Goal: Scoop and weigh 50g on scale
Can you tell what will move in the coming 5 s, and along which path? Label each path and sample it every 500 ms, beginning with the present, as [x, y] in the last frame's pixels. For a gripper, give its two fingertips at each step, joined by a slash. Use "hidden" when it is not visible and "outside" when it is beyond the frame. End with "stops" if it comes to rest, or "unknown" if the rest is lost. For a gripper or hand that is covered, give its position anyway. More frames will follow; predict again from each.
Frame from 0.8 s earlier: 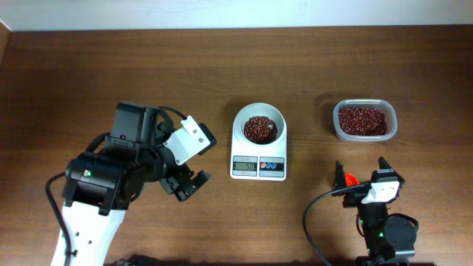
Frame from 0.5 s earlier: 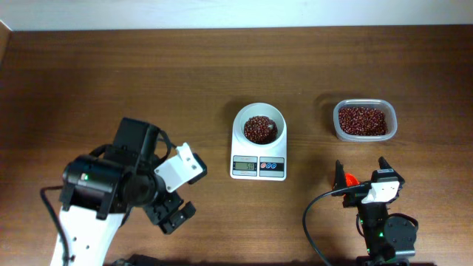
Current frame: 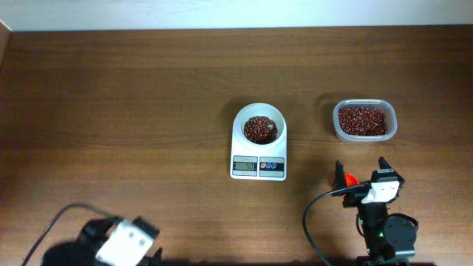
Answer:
robot's left gripper: [127, 217]/[167, 246] outside [90, 257]/[151, 265] [120, 167]/[167, 173] [132, 160]/[174, 165] stops

